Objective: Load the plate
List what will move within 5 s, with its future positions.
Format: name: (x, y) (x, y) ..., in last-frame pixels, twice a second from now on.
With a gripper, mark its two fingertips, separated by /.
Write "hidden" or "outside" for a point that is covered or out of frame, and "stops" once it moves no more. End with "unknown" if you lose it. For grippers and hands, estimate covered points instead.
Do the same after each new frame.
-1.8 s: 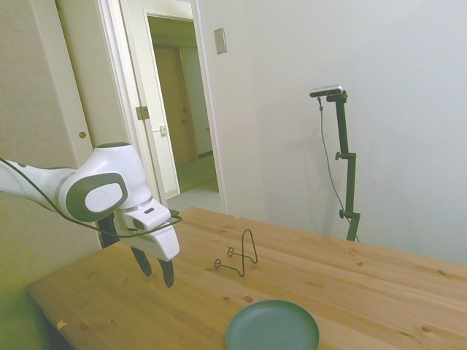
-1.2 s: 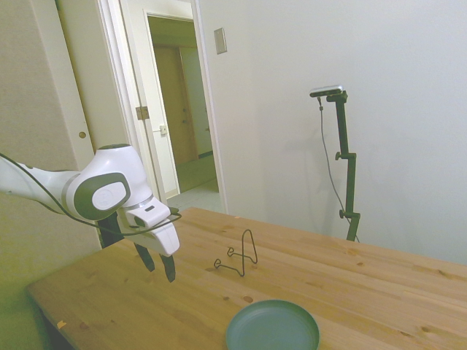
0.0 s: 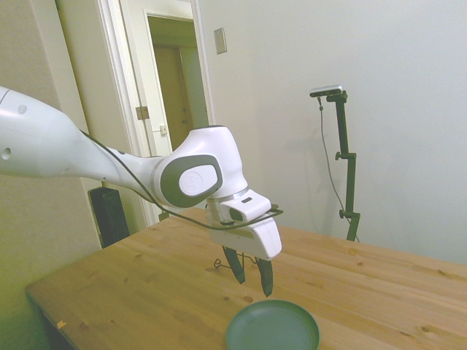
robot gripper: (242, 283)/(268, 297) (294, 306)/(330, 324) (308, 336)/(361, 349) (297, 337)/(345, 349) (285, 338)/(329, 349) (279, 339)/(321, 349) (279, 336)/(321, 349) (280, 332)/(321, 349) (282, 333)/(318, 349) (288, 347)/(309, 349) (293, 349)/(301, 349)

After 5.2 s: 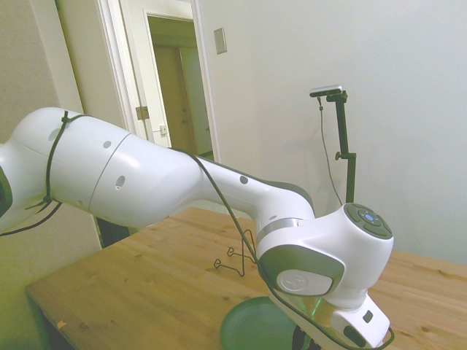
green plate: (266, 330) (261, 329) (238, 297) (214, 265) (204, 235) (208, 223) (221, 224) (231, 225) (232, 231) (232, 237) (234, 239)
robot gripper: (295, 349)/(300, 349) (290, 349)/(295, 349) (265, 309)/(269, 310) (240, 268)/(243, 270) (222, 230)/(225, 232) (221, 212)/(224, 213) (231, 208)/(234, 207) (239, 205)/(242, 204) (240, 212)/(242, 210) (241, 218)/(243, 217) (240, 219)/(245, 216)

